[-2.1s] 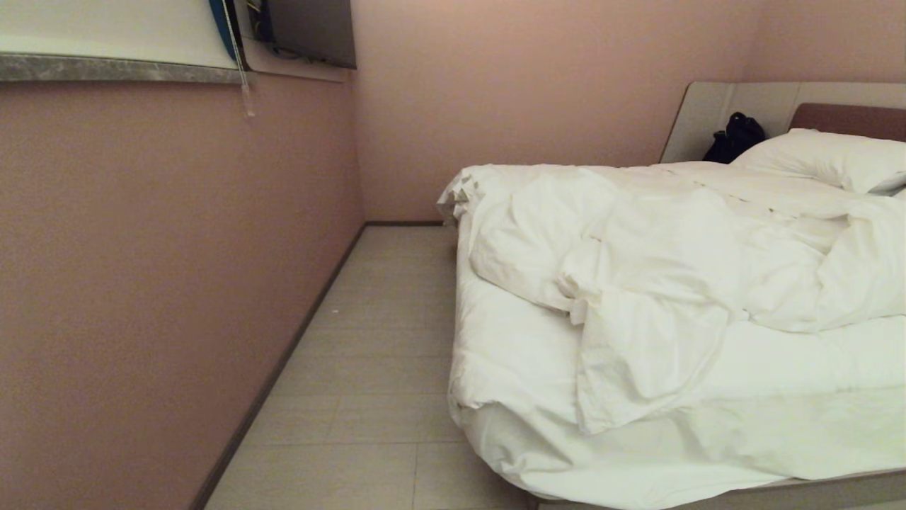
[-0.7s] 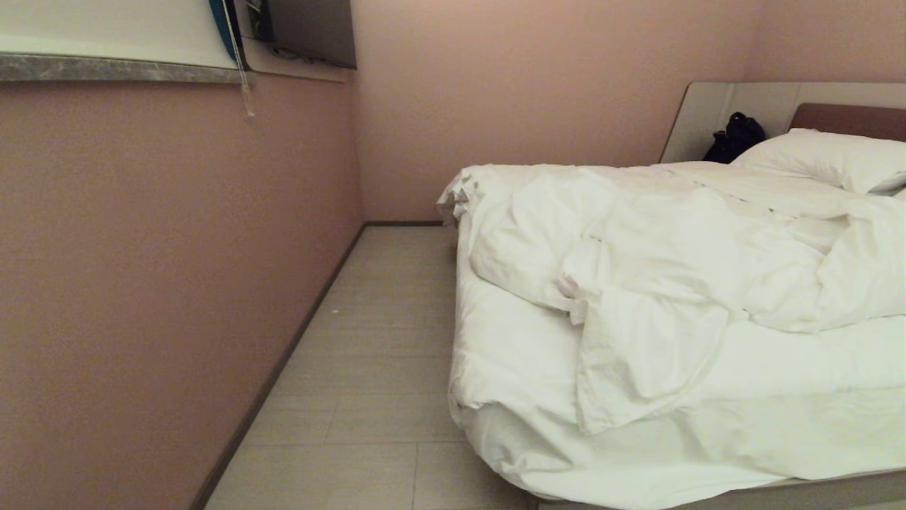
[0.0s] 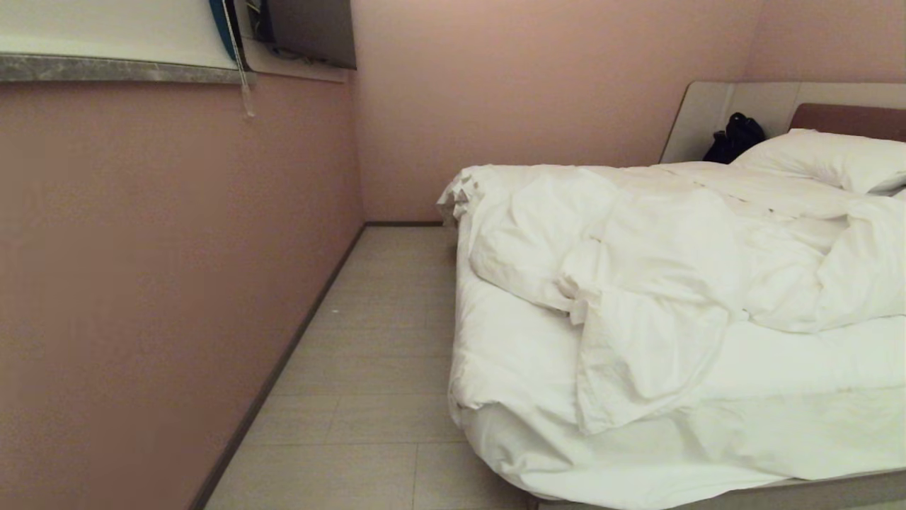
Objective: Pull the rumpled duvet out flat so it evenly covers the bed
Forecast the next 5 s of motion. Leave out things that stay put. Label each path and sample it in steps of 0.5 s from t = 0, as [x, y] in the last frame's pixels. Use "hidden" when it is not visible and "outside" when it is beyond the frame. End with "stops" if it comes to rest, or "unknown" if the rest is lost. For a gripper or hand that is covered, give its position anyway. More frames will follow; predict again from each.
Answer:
white duvet: [674, 264] [690, 283] [699, 293] [699, 293] [699, 293] [697, 293] [680, 292] [643, 290] [602, 290] [563, 288] [525, 286]

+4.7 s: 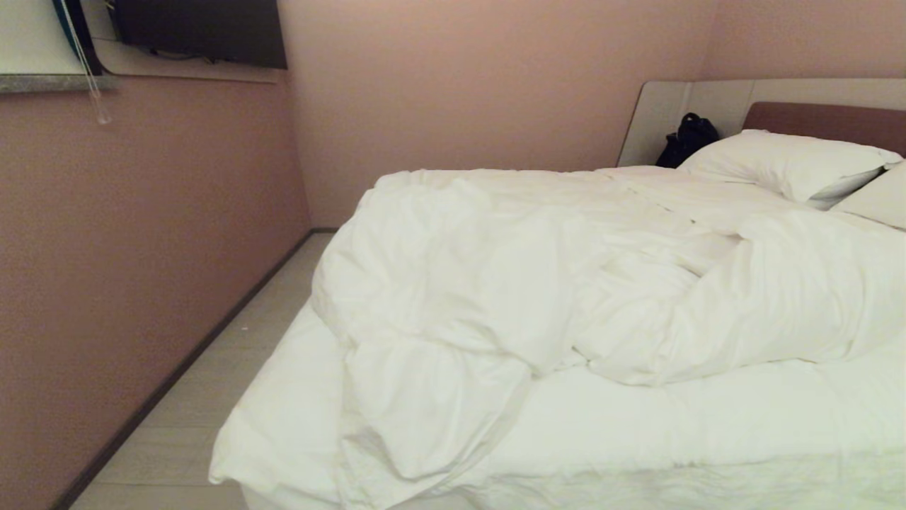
white duvet: [542, 288] [510, 285] [471, 283] [436, 281] [407, 279] [380, 278] [353, 276] [322, 273] [306, 272] stops

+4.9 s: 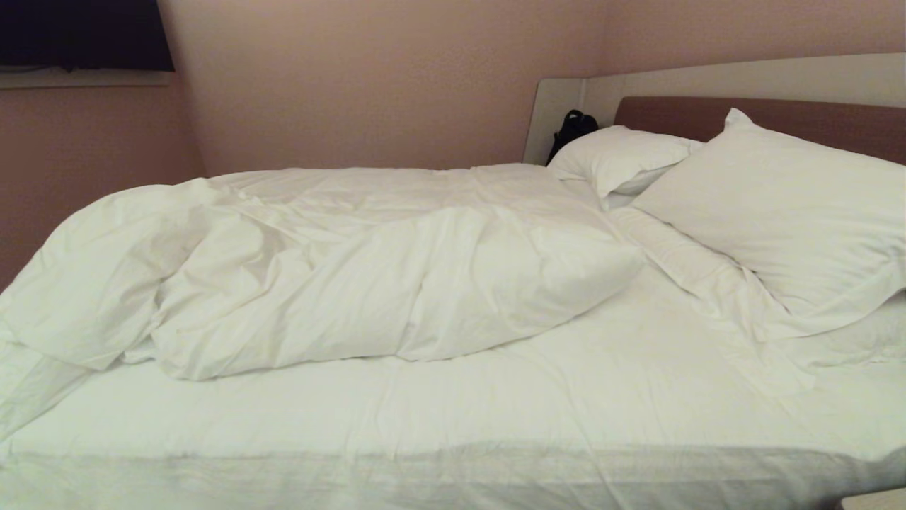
robot's right gripper: outside outside outside outside [849, 183] [720, 159] [658, 174] [625, 214] [610, 233] [596, 243] [595, 233]

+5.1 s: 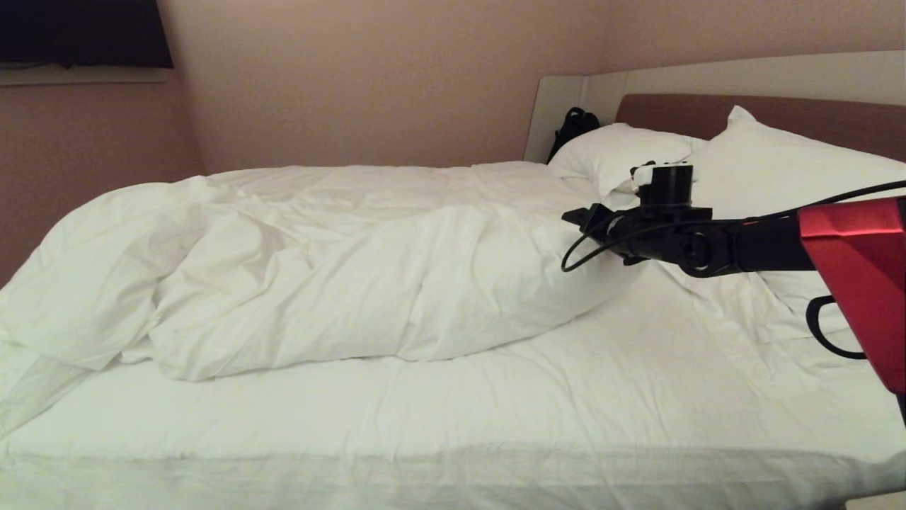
robot's right gripper: [599, 229] [599, 243] [593, 265] [584, 275] [595, 262] [649, 245] [672, 297] [661, 320] [659, 301] [660, 230] [624, 221]

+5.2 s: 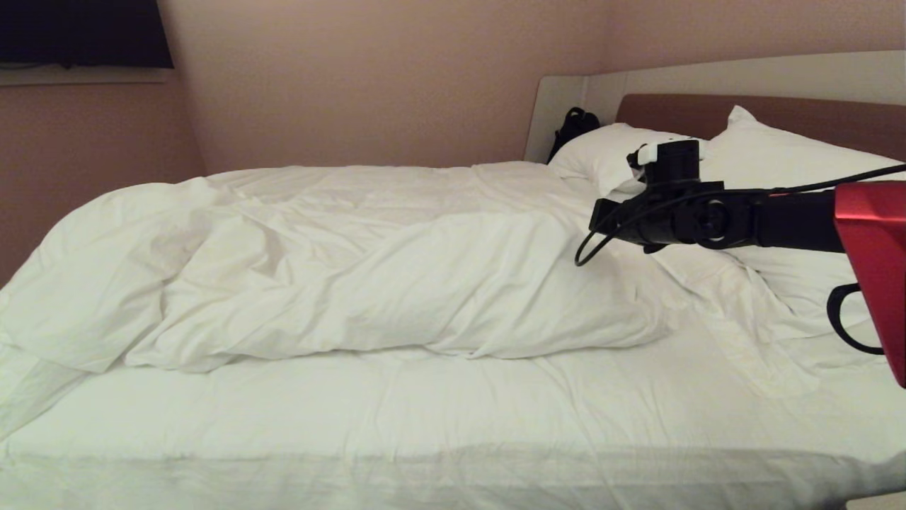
white duvet: [321, 272] [321, 272] [321, 272] [321, 272] [321, 273] [322, 273] [323, 272] [328, 268] [331, 282] [331, 292] [332, 295]
robot's right gripper: [612, 223] [596, 224] [587, 233] [578, 262] [573, 287] [580, 282] [596, 247] [626, 241] [666, 332] [666, 356] [672, 347]

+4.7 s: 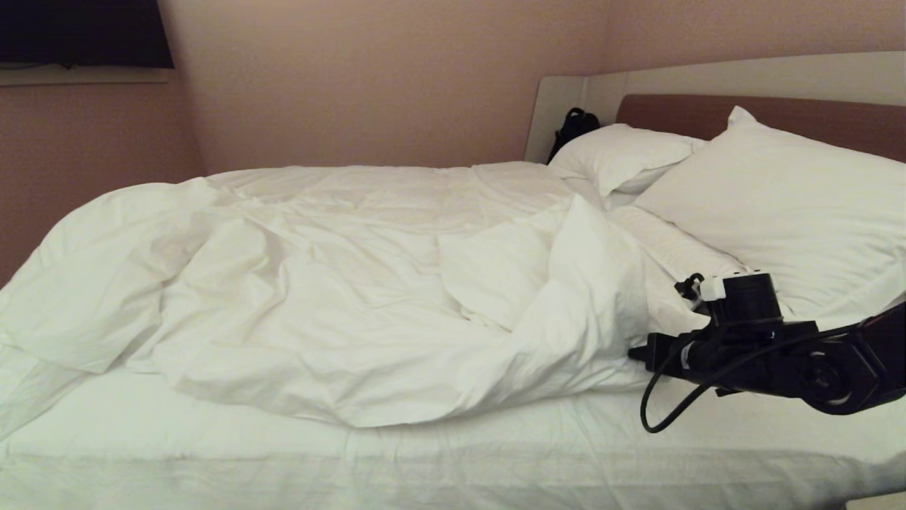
robot's right gripper: [664, 357] [684, 330] [729, 205] [649, 155] [603, 197] [575, 218] [559, 223] [556, 228] [571, 219] [587, 233] [610, 243]

